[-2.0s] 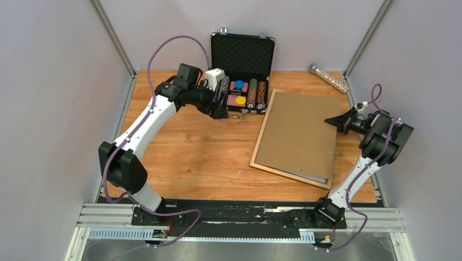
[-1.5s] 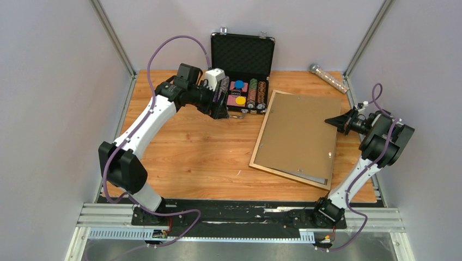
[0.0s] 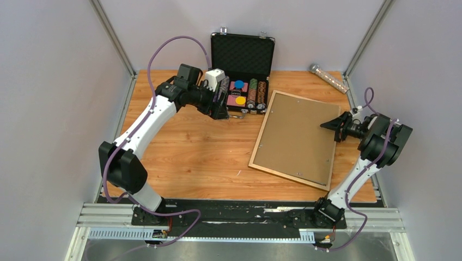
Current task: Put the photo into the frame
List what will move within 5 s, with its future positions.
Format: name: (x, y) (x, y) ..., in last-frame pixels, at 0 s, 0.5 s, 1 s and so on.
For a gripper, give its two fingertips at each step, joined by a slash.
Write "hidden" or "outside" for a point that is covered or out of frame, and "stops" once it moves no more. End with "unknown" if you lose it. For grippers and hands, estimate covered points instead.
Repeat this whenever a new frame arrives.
wooden picture frame: (297, 138) (297, 138) (297, 138) (297, 138) (297, 138) (297, 138) (297, 138) (296, 139) (290, 144) (284, 148) (284, 148)
brown backing board: (297, 138) (297, 138) (297, 138) (297, 138) (297, 138) (297, 138) (297, 138) (296, 139) (290, 144) (284, 148) (284, 148)
robot's left gripper: (215, 109)/(229, 117) (216, 109)/(229, 117) (218, 113)/(231, 121) (221, 114)/(234, 122) (223, 115)/(236, 124) (230, 118)/(243, 126) (243, 130)/(256, 139) (249, 141)/(261, 152) (244, 140)/(254, 153) (232, 136)/(242, 151) (229, 131)/(236, 149)
robot's right gripper: (321, 125)/(322, 132) (321, 124)/(326, 132) (318, 126)/(326, 134) (316, 127)/(328, 135) (319, 126)/(333, 134) (327, 125)/(343, 132) (323, 143)/(339, 149) (317, 150)/(331, 155) (310, 164)/(322, 165) (301, 169)/(312, 166) (316, 143)/(331, 140)

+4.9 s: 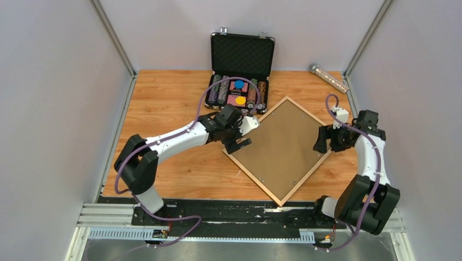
wooden picture frame: (284, 148) (284, 148) (282, 149) (275, 150) (260, 151) (251, 152) stops
brown backing board: (284, 148) (284, 148) (282, 149) (275, 150) (260, 151) (251, 152) stops
robot's left gripper: (229, 130)/(237, 148) (236, 145)/(239, 165) (237, 147)/(239, 167) (224, 142)/(226, 162) (197, 131)/(203, 149) (204, 110)/(214, 128) (213, 119)/(221, 133) (216, 119)/(222, 129) (219, 119)/(222, 126) stops
robot's right gripper: (314, 148)/(329, 145) (323, 122)/(337, 122) (318, 130)/(330, 129) (315, 145)/(326, 142) (298, 159)/(307, 153) (294, 152)/(304, 147) (293, 143)/(304, 140) stops

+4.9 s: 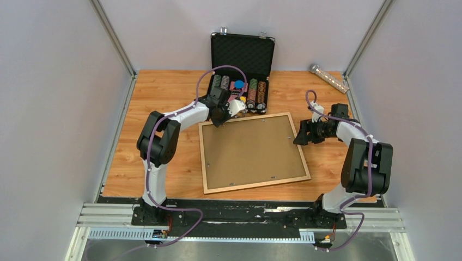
robot's left gripper: (220, 120)/(222, 123) (219, 117)/(222, 124) (217, 118)/(222, 127) (219, 117)/(223, 124) (219, 116)/(223, 124) (222, 117)/(226, 125) (220, 116)/(227, 126) (202, 112)/(213, 124) (185, 126)/(197, 137) stops
robot's right gripper: (294, 142)/(304, 140) (295, 135)/(305, 134) (293, 131)/(303, 132) (291, 129)/(300, 131) (287, 129)/(295, 131) (287, 130)/(294, 131) (287, 129)/(295, 130) (283, 122)/(294, 118) (269, 122)/(279, 113) (265, 121)/(274, 112) (264, 121)/(272, 113)

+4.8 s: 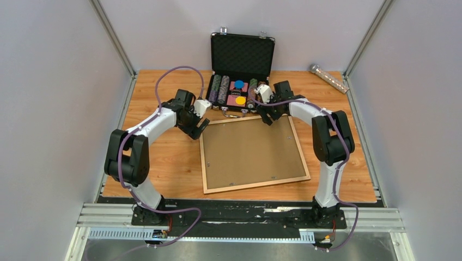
robot's left gripper: (186, 127)/(198, 137) (187, 130)/(200, 140) (188, 131)/(200, 141) (188, 131)/(201, 140) (189, 132)/(201, 141) (189, 132)/(201, 141) (190, 131)/(203, 141) (193, 135)/(205, 143) (201, 138)/(208, 141) stops
robot's right gripper: (264, 122)/(273, 113) (264, 119)/(271, 113) (265, 118)/(270, 114) (266, 118)/(272, 113) (267, 118)/(272, 113) (268, 119)/(275, 112) (274, 116)/(284, 109) (293, 128)/(305, 124) (298, 138)/(310, 135) (294, 141)/(304, 139) (291, 138)/(301, 136)

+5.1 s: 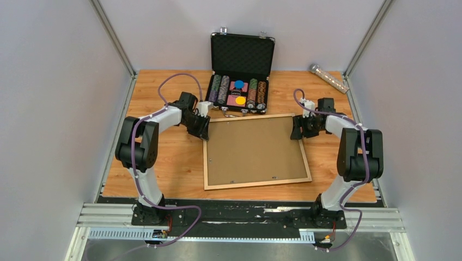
robot's right gripper: (291, 138)/(301, 136) (291, 138)/(301, 136) (292, 139)/(301, 135) (293, 136)/(300, 135) (296, 135)/(303, 134) (298, 136)/(305, 134) (298, 137)/(306, 133) (301, 133)/(309, 132) (297, 133)/(304, 134) (298, 133)/(300, 133) (303, 132)/(305, 132)

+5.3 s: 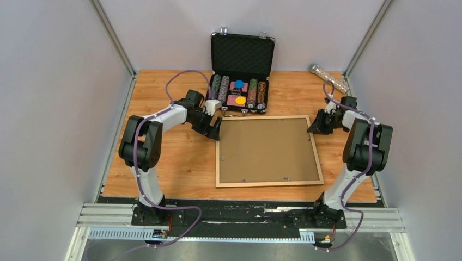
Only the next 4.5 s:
robot's left gripper: (207, 133)/(219, 140) (217, 144)/(228, 153) (217, 149)/(228, 159) (217, 150)/(227, 159) (217, 152)/(224, 158) (218, 152)/(224, 158) (216, 152)/(225, 161) (218, 153)/(227, 164) (217, 148)/(228, 161) (214, 142)/(226, 156)

